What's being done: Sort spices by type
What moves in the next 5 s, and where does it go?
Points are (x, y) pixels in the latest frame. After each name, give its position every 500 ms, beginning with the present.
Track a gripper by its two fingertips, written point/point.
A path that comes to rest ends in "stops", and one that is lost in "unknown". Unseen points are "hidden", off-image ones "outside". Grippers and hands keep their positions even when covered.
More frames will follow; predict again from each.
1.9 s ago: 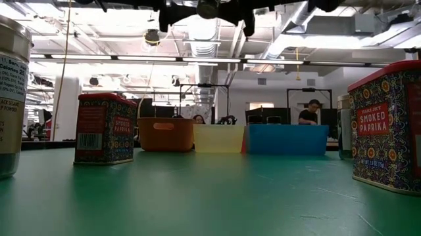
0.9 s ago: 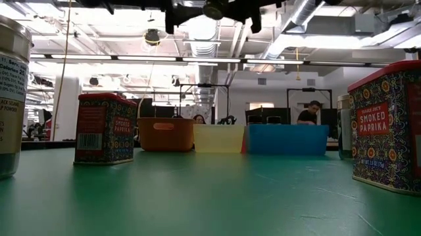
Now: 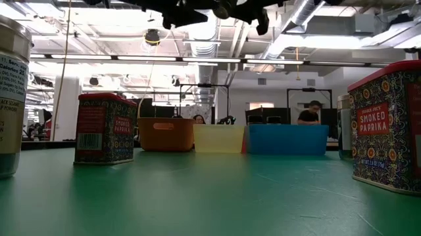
glass spice jar with black lid: (223, 7) (229, 17) (214, 19) (199, 15) (198, 16) (197, 17) (196, 16) (196, 15) (197, 16) (216, 38) (248, 71)
robot's left gripper: (209, 18)/(218, 5) (206, 4)/outside (213, 1)/outside (214, 6)/outside (214, 2)/outside (210, 13)/(209, 0) (209, 13)/(208, 0) (210, 8)/outside (210, 8)/outside (208, 24)/(209, 3) (186, 39)/(196, 24)
robot's right gripper: outside/(222, 14) (217, 7)/(223, 19) (201, 11)/(207, 26) (188, 3)/(195, 18) outside/(203, 23) outside/(230, 18) outside/(212, 14) outside/(209, 10) outside/(203, 7) outside/(207, 5) (250, 58)/(262, 63)

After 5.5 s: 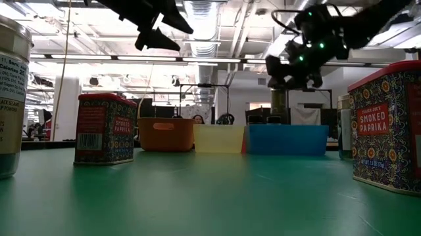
glass spice jar with black lid: (279, 104) (288, 113) (284, 128) (279, 130) (275, 132) stops
smoked paprika tin: (105, 128) (105, 128) (105, 128) (105, 128) (105, 128) (105, 128) (105, 128) (106, 128) (105, 128) (108, 124) (143, 101)
robot's left gripper: (181, 47)/(193, 32) (181, 47)/(193, 32) (182, 47)/(194, 31) (183, 43)/(193, 25) (132, 58)/(134, 25) (96, 80)/(111, 54) (107, 87)/(137, 75) (102, 97)/(137, 93) (98, 112)/(137, 107) (96, 128)/(125, 125) (139, 107)/(159, 103)
robot's right gripper: (268, 86)/(281, 89) (280, 96)/(293, 100) (273, 110)/(287, 115) (268, 102)/(287, 109) (253, 69)/(270, 76) (248, 46)/(266, 56) (245, 20)/(258, 34) outside/(259, 20) outside/(260, 17) outside/(260, 17) (255, 6)/(262, 27)

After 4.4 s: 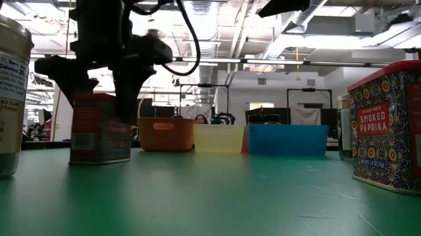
smoked paprika tin: (101, 128) (136, 106) (160, 98) (167, 111) (168, 122) (168, 132) stops
robot's left gripper: (91, 127)/(127, 124) (126, 116)/(147, 112) (166, 82)/(178, 77) (171, 96)/(172, 96) (172, 122)/(170, 126) (176, 104)/(176, 109) (194, 69)/(197, 60) (140, 15)/outside (79, 10)/outside (43, 71)/outside (1, 119)/outside
robot's right gripper: outside/(260, 17) (257, 1)/(262, 22) (243, 33)/(254, 49) (222, 56)/(237, 69) (230, 57)/(245, 70) (240, 56)/(254, 70) (270, 40)/(276, 57) (289, 9)/(288, 33) outside/(288, 18) outside/(290, 16) outside/(291, 16)

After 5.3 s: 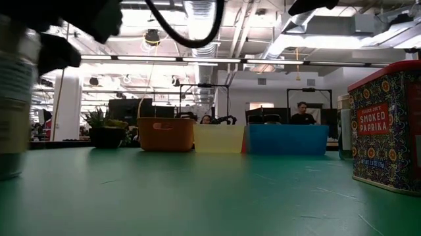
black sesame jar with beige lid: (11, 98) (103, 82) (191, 72) (201, 83) (210, 115) (212, 130) stops
robot's left gripper: outside (108, 110)/(97, 98) (188, 88)/(190, 78) (200, 96)/(203, 91) (206, 119)/(210, 119) (207, 127)/(211, 128) (208, 118)/(215, 121) (212, 90)/(222, 89) (222, 67)/(235, 61) (207, 63)/(221, 57) (207, 63)/(220, 59)
robot's right gripper: outside/(290, 15) outside/(285, 21) (284, 18)/(288, 40) (264, 31)/(277, 48) (261, 32)/(277, 50) (262, 27)/(278, 48) (265, 31)/(281, 50) (301, 58)/(320, 71) (335, 96)/(355, 103) (344, 102)/(362, 110) (348, 131)/(364, 135)

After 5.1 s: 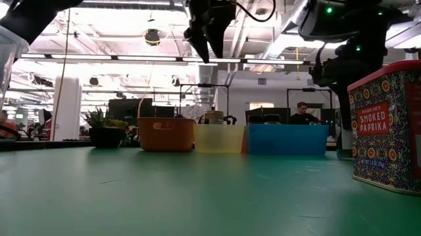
black sesame jar with beige lid: (349, 127) (318, 95) (266, 68) (225, 87) (215, 130) stops
robot's left gripper: (206, 63)/(219, 60) (198, 69)/(204, 68) (168, 76)/(180, 70) (149, 63)/(163, 55) (151, 63)/(163, 56) (151, 63)/(163, 56) (151, 63)/(165, 54) (159, 59)/(176, 39) (161, 58)/(177, 36) (158, 60)/(173, 39) (157, 61)/(171, 39)
robot's right gripper: (347, 132)/(361, 135) (301, 87)/(313, 99) (252, 57)/(265, 74) (212, 87)/(227, 97) (207, 114)/(227, 121) (244, 74)/(261, 83) (366, 33)/(363, 60) (418, 49)/outside outside (417, 64)/outside outside

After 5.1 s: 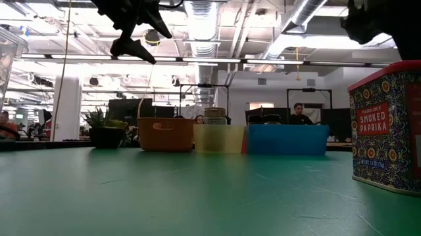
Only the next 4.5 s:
black sesame jar with beige lid: (215, 130) (215, 130) (215, 130) (215, 130) (215, 130) (210, 130) stops
black sesame jar with beige lid: hidden hidden hidden (332, 69) (274, 78) (244, 93) (231, 109) (226, 125) (224, 129) (223, 129)
robot's left gripper: (157, 61)/(171, 39) (157, 61)/(171, 40) (158, 61)/(171, 41) (158, 61)/(171, 41) (158, 60)/(171, 39) (166, 53)/(177, 31) (168, 48)/(178, 24) (169, 48)/(181, 23) (169, 48)/(182, 23) (176, 57)/(190, 35)
robot's right gripper: outside outside outside (356, 55)/(367, 74) (255, 72)/(270, 84) (236, 85)/(249, 93) (227, 104)/(240, 109) (223, 117)/(235, 121) (225, 103)/(239, 111) (280, 70)/(290, 84)

